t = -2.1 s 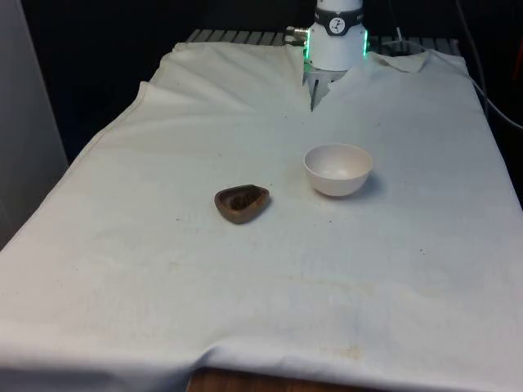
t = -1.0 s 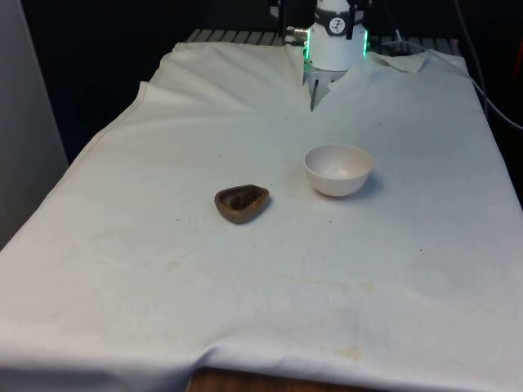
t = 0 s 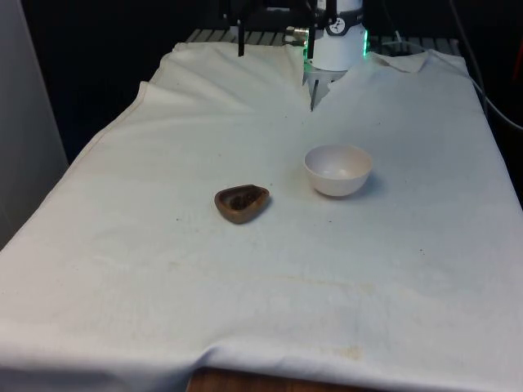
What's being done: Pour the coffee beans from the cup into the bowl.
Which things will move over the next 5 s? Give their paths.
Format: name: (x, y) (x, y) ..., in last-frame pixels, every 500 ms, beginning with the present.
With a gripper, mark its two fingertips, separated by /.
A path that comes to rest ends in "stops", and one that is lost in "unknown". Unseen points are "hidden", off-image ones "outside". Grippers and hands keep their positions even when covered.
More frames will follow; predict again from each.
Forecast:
black robot gripper: (241, 56)/(310, 58) (226, 73)/(293, 75) (217, 102)/(281, 101) (210, 133)/(271, 129) (203, 161)/(261, 155) (195, 184)/(251, 175) (198, 203)/(250, 193) (193, 215)/(244, 200) (186, 217)/(234, 203) (183, 219)/(231, 203) (190, 221)/(236, 204)

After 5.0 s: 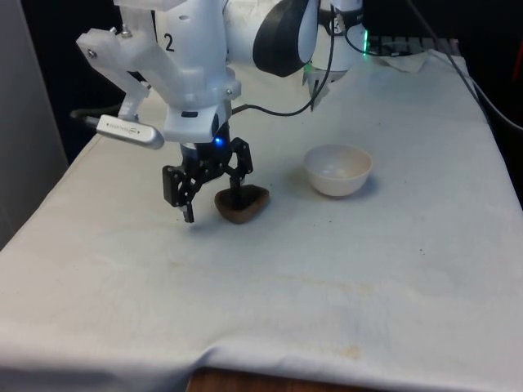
brown wooden cup: (241, 203) (241, 203) (240, 203) (245, 184) (250, 164) (254, 153) (258, 143) (261, 134) (262, 127) stops
dark coffee beans: (243, 201) (243, 201) (241, 201) (246, 182) (250, 163) (254, 152) (258, 141) (261, 132) (262, 126) stops
black robot gripper: (190, 221)/(236, 204) (191, 221)/(236, 204) (208, 220)/(226, 210) (216, 199)/(230, 192) (225, 178)/(234, 174) (228, 167)/(237, 163) (232, 155)/(241, 151) (235, 146)/(244, 142) (235, 138)/(244, 134) (234, 133)/(243, 130) (232, 131)/(242, 128)

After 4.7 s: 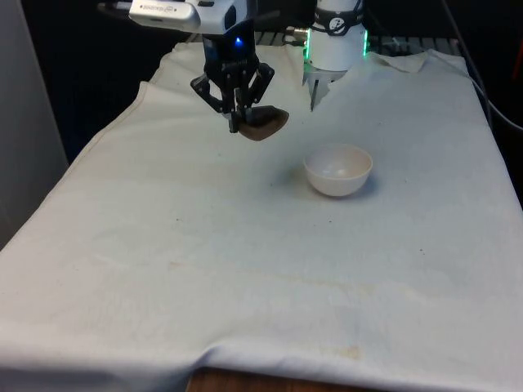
brown wooden cup: (261, 122) (261, 124) (261, 124) (261, 123) (263, 118) (265, 115) (267, 116) (270, 117) (275, 120) (279, 122) (283, 124)
dark coffee beans: (261, 121) (261, 122) (260, 122) (260, 121) (263, 117) (265, 115) (266, 115) (269, 117) (274, 119) (279, 121) (283, 123)
black robot gripper: (234, 131)/(243, 128) (231, 131)/(242, 128) (231, 130)/(241, 127) (231, 128)/(242, 125) (234, 123)/(244, 121) (236, 120)/(247, 117) (237, 119)/(248, 116) (241, 118)/(251, 116) (245, 118)/(256, 117) (250, 118)/(261, 118) (254, 118)/(265, 119)

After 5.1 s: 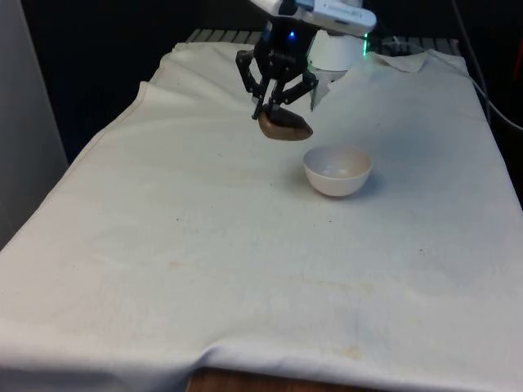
brown wooden cup: (284, 124) (291, 129) (298, 129) (310, 125) (316, 120) (322, 112) (324, 105) (327, 99) (323, 102) (318, 97) (325, 94)
dark coffee beans: (284, 123) (291, 127) hidden hidden hidden hidden hidden hidden hidden hidden (340, 157)
black robot gripper: (254, 118)/(266, 119) (263, 118)/(274, 122) (271, 116)/(281, 120) (283, 110)/(293, 115) (291, 103)/(300, 108) (298, 93)/(307, 99) (302, 83)/(310, 91) (307, 74)/(315, 82) (304, 75)/(312, 84) (301, 69)/(308, 78) (310, 64)/(316, 74)

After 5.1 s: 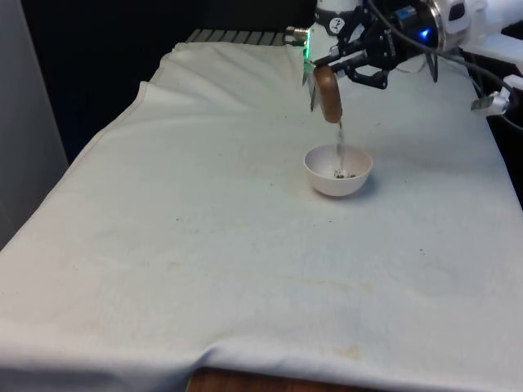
brown wooden cup: (328, 94) (331, 89) (333, 83) (334, 77) (335, 70) (336, 68) (336, 65) (336, 64) (330, 60) (317, 51) (303, 43)
dark coffee beans: (340, 157) (339, 171) (338, 169) (338, 157) (338, 145) (339, 159) (339, 172) (339, 177) stops
black robot gripper: (314, 63)/(319, 73) (320, 56)/(324, 66) (325, 50)/(328, 60) (329, 42)/(331, 53) (333, 35)/(333, 47) (335, 32)/(335, 44) (336, 30)/(336, 41) (336, 28)/(336, 39) (329, 23)/(329, 35) (315, 15)/(315, 26) (300, 6)/(300, 17)

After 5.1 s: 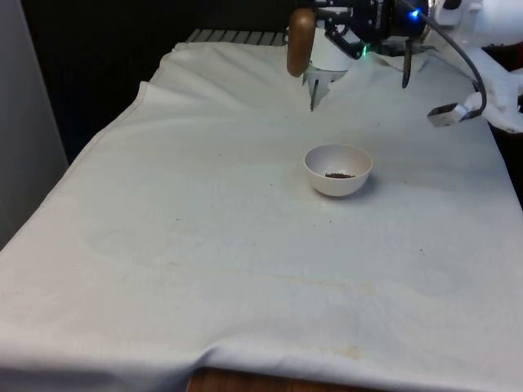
brown wooden cup: (301, 42) (285, 43) (274, 56) (261, 68) (253, 78) (243, 89) (233, 98) (222, 106) (209, 114) (201, 118) (194, 121)
black robot gripper: (297, 4)/(297, 16) (279, 5)/(280, 17) (265, 19)/(267, 31) (250, 32)/(253, 44) (241, 43)/(244, 55) (228, 56)/(233, 67) (217, 67)/(222, 77) (204, 78)/(210, 87) (191, 87)/(198, 96) (182, 92)/(190, 100) (173, 97)/(181, 105)

